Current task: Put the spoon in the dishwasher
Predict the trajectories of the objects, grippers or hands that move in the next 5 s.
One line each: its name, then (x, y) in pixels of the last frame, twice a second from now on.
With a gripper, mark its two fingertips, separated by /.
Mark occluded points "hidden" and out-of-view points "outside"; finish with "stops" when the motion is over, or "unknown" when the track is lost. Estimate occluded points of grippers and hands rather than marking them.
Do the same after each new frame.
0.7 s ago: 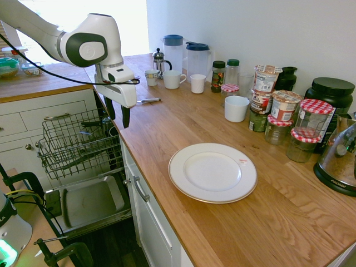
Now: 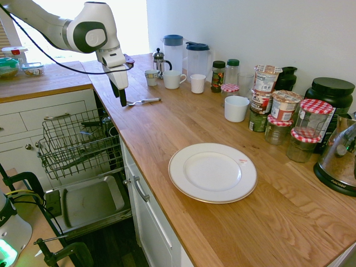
metal spoon: (141, 101) (141, 101) (141, 101) (141, 101) (141, 101) (141, 101) (141, 101) (138, 97) (118, 84) (78, 98) (66, 123)
gripper: (125, 107)/(118, 99) (137, 97)/(134, 91) (143, 99)/(141, 93) (143, 105)/(140, 98) (142, 106)/(139, 99) (141, 106)/(138, 100) (141, 104)/(139, 101) (141, 101)/(140, 101) (116, 83)/(116, 82) (75, 100)/(75, 100) (66, 122)/(66, 121)

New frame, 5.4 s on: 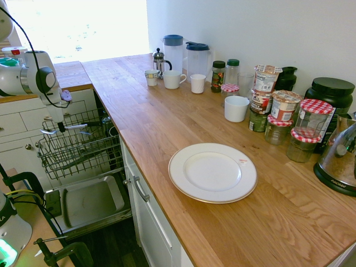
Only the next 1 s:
metal spoon: (63, 129) (73, 144) (76, 151)
gripper: (62, 129)/(62, 128) (71, 146)/(71, 145) (74, 151)/(74, 151)

